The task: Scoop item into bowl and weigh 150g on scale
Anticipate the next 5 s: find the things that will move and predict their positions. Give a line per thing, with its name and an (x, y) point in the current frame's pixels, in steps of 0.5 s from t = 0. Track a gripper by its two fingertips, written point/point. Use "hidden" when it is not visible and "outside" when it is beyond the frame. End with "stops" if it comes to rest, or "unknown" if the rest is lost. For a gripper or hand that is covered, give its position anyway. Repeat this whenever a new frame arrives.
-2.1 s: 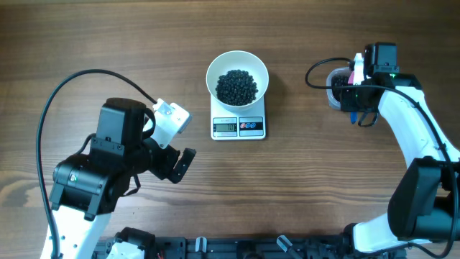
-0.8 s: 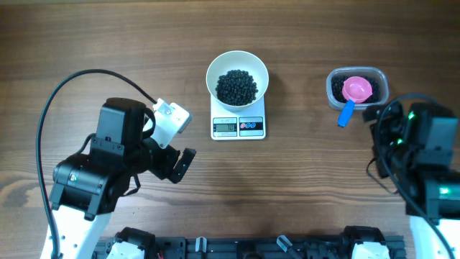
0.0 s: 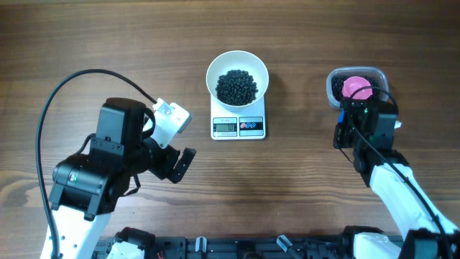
robot's right gripper: (344, 99)/(339, 125) (340, 108)/(338, 116) (344, 111)/(344, 112) (345, 107)/(345, 108) (334, 107)/(335, 108) (334, 107)/(334, 107) (345, 100)/(354, 116) (364, 99)/(363, 134) (334, 109)/(325, 140) (336, 118)/(331, 149) (329, 110)/(330, 138)

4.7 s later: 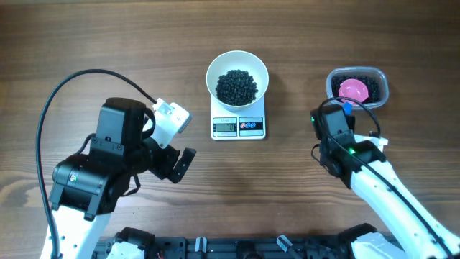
pink scoop with blue handle: (351, 99) (351, 99) (351, 99) (351, 99) (351, 99) (351, 99) (351, 99) (351, 99) (351, 95) (364, 73) (387, 39)
robot's right gripper: (339, 119)/(336, 148) (329, 115)/(333, 144) (337, 115)/(343, 140) (336, 107)/(342, 130) (336, 112)/(341, 131) (343, 106)/(347, 124) (345, 110)/(347, 119) (345, 107)/(346, 110) (345, 103)/(345, 104) (355, 93)/(355, 94) (390, 36)/(390, 36)

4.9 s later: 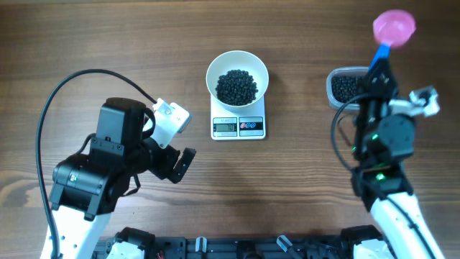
pink scoop with blue handle: (390, 37) (376, 47) (365, 58) (367, 73) (368, 86) (362, 89) (358, 88) (356, 89) (356, 90) (358, 88) (360, 87)
robot's right gripper: (385, 56)/(385, 57) outside (376, 69)/(377, 69) (359, 72)/(360, 72) (368, 78)/(370, 77) (362, 82)/(363, 82) (349, 79)/(350, 79) (348, 83)/(349, 83) (355, 83)/(356, 83) (355, 83)/(356, 83) (363, 83)/(364, 83)

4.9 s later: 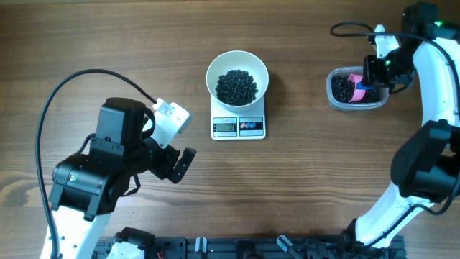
pink scoop with blue handle: (359, 87) (360, 89) (361, 91) (362, 92) (364, 93) (369, 91) (364, 85) (322, 76) (261, 65) (252, 66) (249, 67)
robot's right gripper: (363, 83)/(364, 83) (356, 83)/(357, 83) (370, 88)/(371, 88) (379, 101)/(379, 101) (379, 102)/(380, 102) (386, 99)/(386, 99) (384, 101)/(384, 101) (342, 79)/(342, 80) (279, 72)/(279, 72) (263, 77)/(263, 77) (259, 77)/(260, 77)

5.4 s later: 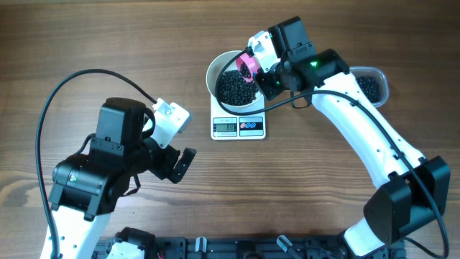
pink scoop with blue handle: (251, 69) (251, 69) (249, 67) (249, 65) (249, 63) hidden hidden hidden hidden (353, 95) (359, 92)
robot's right gripper: (261, 77)/(262, 76) (262, 78)/(263, 77) (260, 75)/(261, 74) (260, 73)/(261, 72) (259, 71)/(260, 71) (273, 76)/(274, 76) (374, 85)/(375, 85) (367, 95)/(368, 94) (364, 89)/(365, 88) (350, 94)/(351, 94) (351, 94)/(352, 94)

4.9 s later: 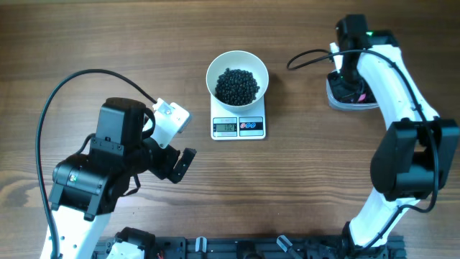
pink scoop with blue handle: (359, 92) (360, 92) (363, 94) (367, 94) (369, 92) (376, 89) (374, 83) (356, 73) (310, 64) (279, 63) (264, 65)
robot's right gripper: (349, 94)/(350, 94) (362, 98)/(363, 98) (369, 100)/(370, 100) (379, 101)/(379, 102) (381, 101)/(382, 101) (389, 99)/(390, 100) (386, 96)/(387, 97) (379, 85)/(380, 86) (325, 75)/(326, 75) (283, 74)/(283, 74) (258, 80)/(258, 79)

